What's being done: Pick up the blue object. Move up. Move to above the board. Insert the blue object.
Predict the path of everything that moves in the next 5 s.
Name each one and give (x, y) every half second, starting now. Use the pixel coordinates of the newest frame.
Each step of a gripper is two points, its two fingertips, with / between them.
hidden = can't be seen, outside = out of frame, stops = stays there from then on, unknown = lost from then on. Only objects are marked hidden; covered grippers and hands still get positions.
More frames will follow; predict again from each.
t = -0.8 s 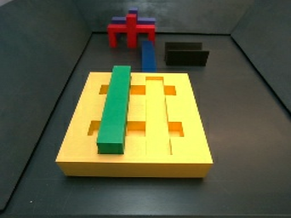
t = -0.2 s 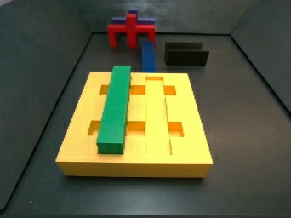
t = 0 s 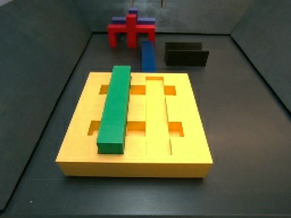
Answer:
blue rectangular bar: (149, 60) (149, 60) (149, 60) (149, 60) (149, 60) (149, 60) (145, 60) (145, 60) (145, 59) (146, 48) (145, 18)
robot gripper: (132, 7)/(162, 8) (141, 30)/(172, 30) (140, 47)/(172, 47) (134, 55)/(166, 57) (131, 59)/(161, 60) (130, 62)/(159, 64) (137, 63)/(153, 63) (137, 63)/(153, 64) (137, 62)/(153, 62) (137, 53)/(155, 54) (135, 15)/(156, 15)

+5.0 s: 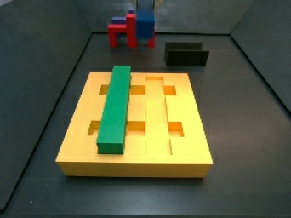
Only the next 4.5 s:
blue rectangular bar: (145, 18) hidden hidden hidden (150, 17) (160, 44) (169, 76) (173, 101) (168, 106) (163, 109)
robot gripper: (135, 15)/(156, 15) outside outside outside (135, 5)/(174, 5) (142, 32)/(179, 33) (151, 68)/(182, 67) (156, 95)/(183, 93) (152, 100)/(179, 99) (148, 103)/(175, 103)

